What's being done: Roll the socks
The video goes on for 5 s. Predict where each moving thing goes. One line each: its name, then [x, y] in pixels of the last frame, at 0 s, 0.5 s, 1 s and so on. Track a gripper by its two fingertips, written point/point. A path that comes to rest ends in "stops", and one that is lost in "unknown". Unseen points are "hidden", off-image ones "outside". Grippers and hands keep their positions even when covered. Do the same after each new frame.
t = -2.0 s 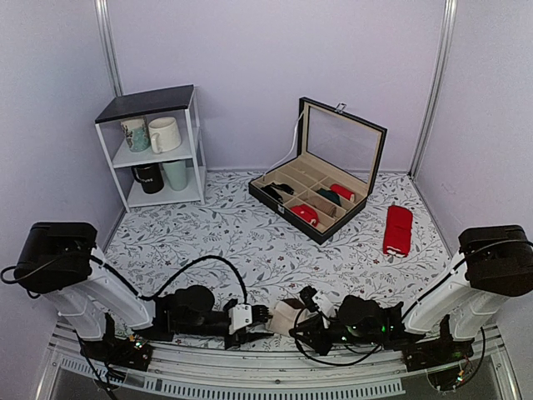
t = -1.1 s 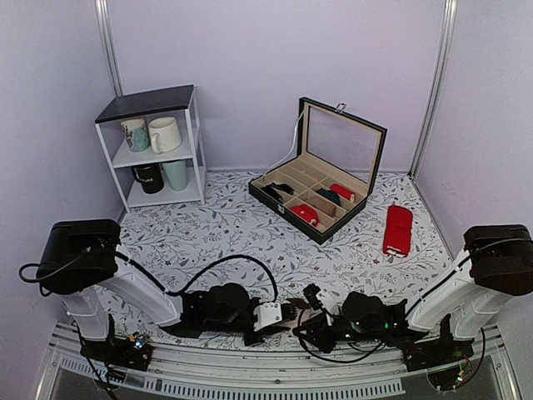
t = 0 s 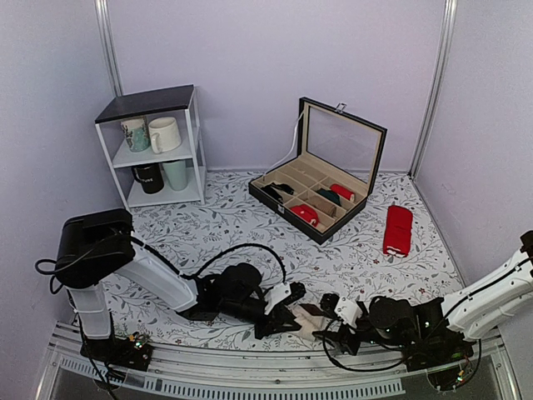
beige and brown sock roll: [308, 321] [309, 322] [308, 322] [299, 322] [297, 324] [295, 326] [294, 327] [296, 328] [303, 328] [310, 329] [311, 329]
robot's left gripper: [295, 328]/[296, 329] [295, 329]/[296, 330] [295, 329]/[296, 330] [283, 323]/[285, 334] [258, 299]/[264, 340] [278, 303]/[279, 336] [286, 319]/[283, 349] [288, 325]/[288, 337] [295, 327]/[295, 332] [300, 331]/[300, 334] [299, 330]/[299, 333]
robot's right gripper: [313, 333]/[322, 314] [304, 341]/[313, 322] [300, 339]/[308, 327] [304, 331]/[306, 327] [302, 334]/[304, 332] [302, 337]/[304, 335] [300, 337]/[301, 336] [300, 337]/[302, 336] [303, 338]/[305, 336] [318, 316]/[327, 307] [314, 347]/[325, 328]

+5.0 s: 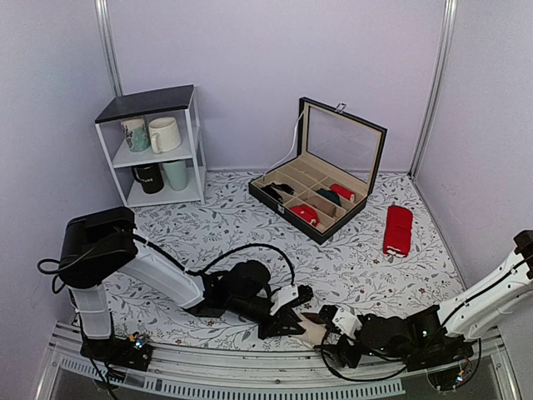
beige and brown sock roll: [311, 329] [310, 329] [301, 330] [293, 331] [290, 333] [291, 334] [296, 334] [304, 334] stops
robot's left gripper: [299, 330]/[299, 333] [299, 330]/[299, 334] [290, 315]/[292, 337] [286, 313]/[285, 340] [288, 325]/[287, 341] [289, 332]/[289, 334] [291, 333]/[291, 335] [300, 332]/[300, 334] stops
robot's right gripper: [314, 347]/[325, 328] [312, 339]/[316, 333] [314, 339]/[317, 336] [300, 345]/[302, 343] [296, 347]/[298, 346] [295, 347]/[299, 345] [289, 346]/[302, 338] [314, 338]/[333, 326] [307, 341]/[328, 324] [297, 340]/[315, 323] [301, 344]/[314, 332]

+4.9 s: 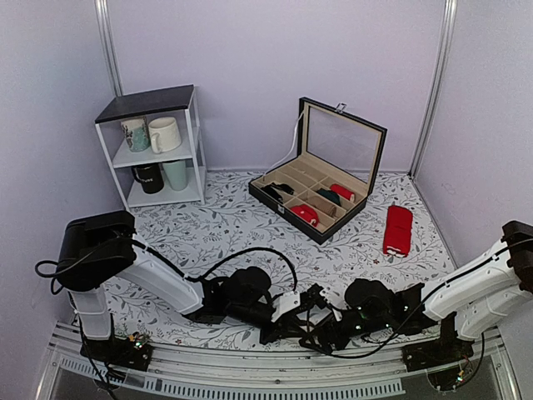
beige and brown sock roll: [306, 334] [305, 333] [310, 314] [320, 274] [314, 184] [311, 158] [310, 197] [313, 210] [314, 222] [316, 235] [312, 217]
black compartment box with glass lid: [321, 174] [321, 174] [321, 174] [321, 174] [321, 174] [321, 174] [321, 174] [321, 174] [322, 180] [323, 190] [323, 194]
robot's left gripper: [302, 333]/[302, 335] [302, 331]/[302, 333] [281, 308]/[286, 341] [259, 282]/[271, 315] [243, 256]/[261, 286] [240, 251]/[258, 281] [234, 244]/[253, 270] [233, 251]/[251, 278] [233, 253]/[250, 279] [230, 257]/[247, 284] [228, 258]/[245, 284]
robot's right gripper: [301, 343]/[314, 331] [305, 339]/[308, 337] [307, 336]/[310, 334] [320, 282]/[324, 281] [322, 184]/[326, 183] [313, 148]/[316, 147] [310, 197]/[314, 197] [314, 211]/[318, 210] [316, 225]/[320, 225] [317, 249]/[322, 248] [310, 205]/[314, 204]

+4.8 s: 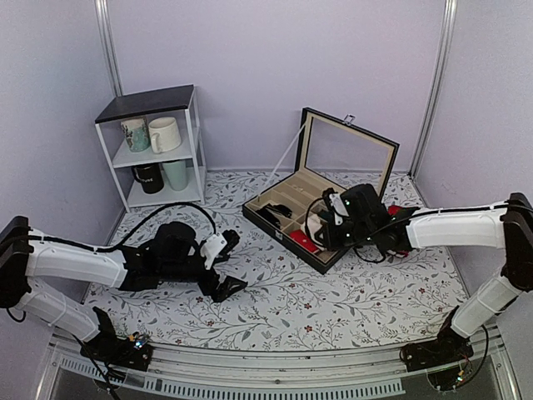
beige and brown sock roll: [316, 229] [304, 192] [299, 169] [302, 174] [304, 182] stops
robot's right gripper: [317, 235]/[321, 234] [304, 179]/[308, 177] [299, 171]/[302, 169] [303, 177]/[306, 175] [308, 186]/[312, 184] [310, 185]/[313, 183] [307, 190]/[310, 188] [307, 192]/[312, 189] [305, 193]/[315, 188] [304, 193]/[315, 188] [309, 189]/[311, 188]

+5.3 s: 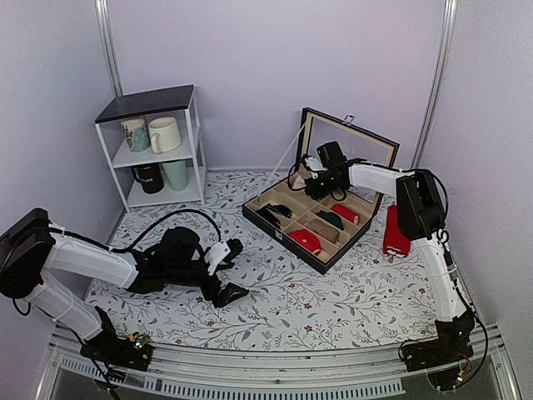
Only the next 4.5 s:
robot's right gripper: [309, 190]/[312, 189] [305, 192]/[316, 188] [310, 169]/[323, 166] [306, 174]/[318, 171] [298, 176]/[309, 171] [300, 184]/[309, 181] [300, 187]/[307, 185] [303, 186]/[305, 185] [303, 187]/[306, 187] [302, 182]/[312, 181]

